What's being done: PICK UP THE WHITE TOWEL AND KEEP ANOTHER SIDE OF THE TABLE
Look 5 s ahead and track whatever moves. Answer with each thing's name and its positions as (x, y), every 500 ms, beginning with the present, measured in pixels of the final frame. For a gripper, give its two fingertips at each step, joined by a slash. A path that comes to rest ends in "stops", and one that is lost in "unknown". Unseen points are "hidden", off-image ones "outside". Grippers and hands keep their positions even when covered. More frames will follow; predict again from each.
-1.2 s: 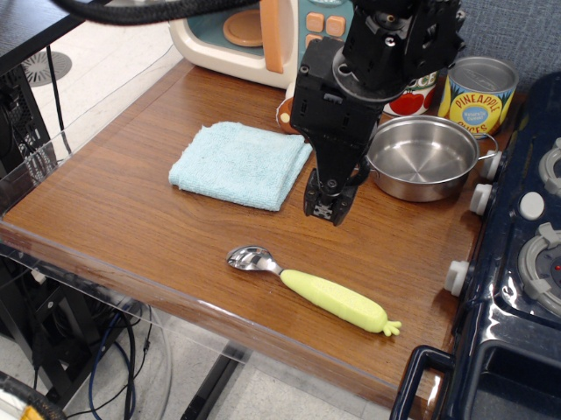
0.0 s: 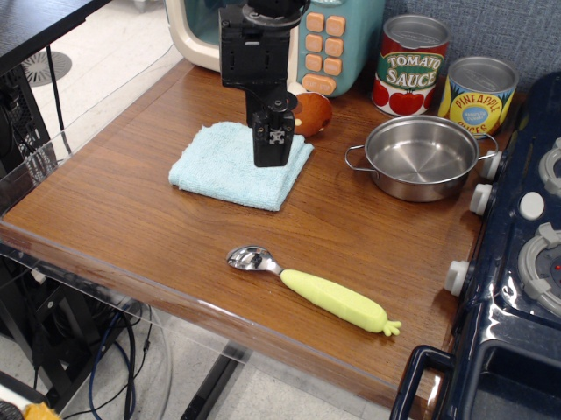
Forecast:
light blue folded towel: (241, 165) (241, 165) (241, 165) (251, 181) (267, 207) (306, 227) (349, 250) (364, 255) (373, 257) stops
black robot gripper: (271, 165)/(257, 128) (260, 166)/(244, 131) (248, 167)/(231, 135) (254, 185)/(236, 151) (270, 213)/(254, 174) (307, 236)/(295, 192) (351, 265)/(340, 219) (368, 270)/(359, 222) (373, 254)/(366, 205) (359, 214)/(353, 165) (356, 207)/(350, 157)

